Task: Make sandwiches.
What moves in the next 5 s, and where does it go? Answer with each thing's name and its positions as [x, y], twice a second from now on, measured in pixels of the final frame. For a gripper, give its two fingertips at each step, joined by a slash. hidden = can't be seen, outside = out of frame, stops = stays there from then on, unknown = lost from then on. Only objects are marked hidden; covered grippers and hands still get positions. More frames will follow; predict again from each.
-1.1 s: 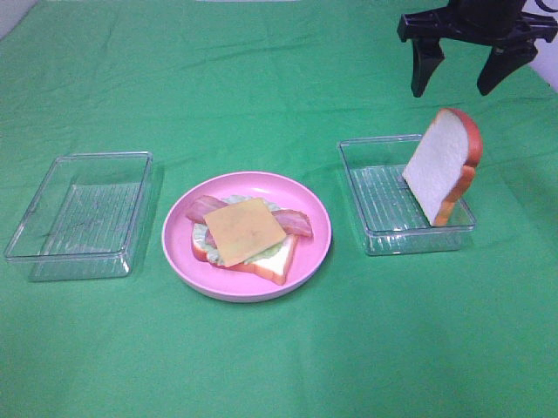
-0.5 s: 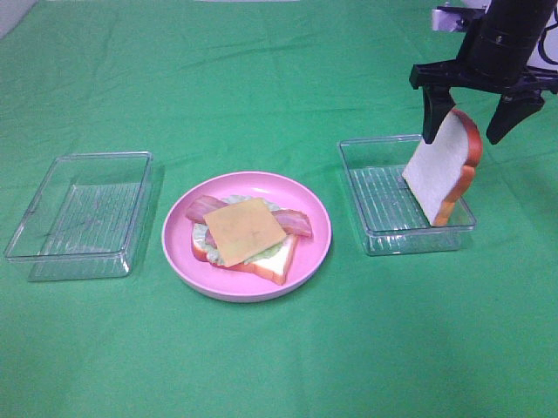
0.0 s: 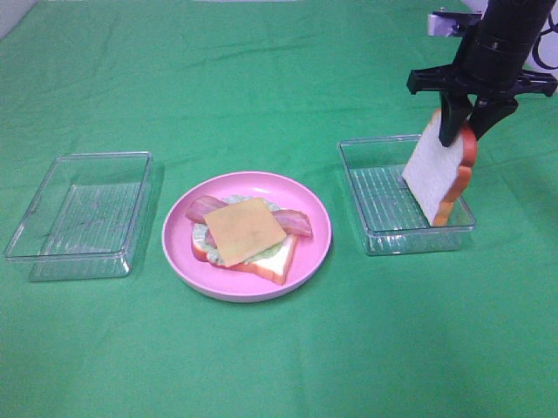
white bread slice: [441, 166] [438, 136] [365, 122] [264, 169] [239, 192] [230, 210] [237, 218] stops
black robot gripper: [446, 145]/[473, 141] [450, 114]/[473, 110] [388, 100]/[410, 101] [298, 148]/[317, 162] [268, 174]/[287, 188] [250, 188]/[280, 213] [280, 185]/[330, 212] [354, 172]/[417, 174] outside outside outside

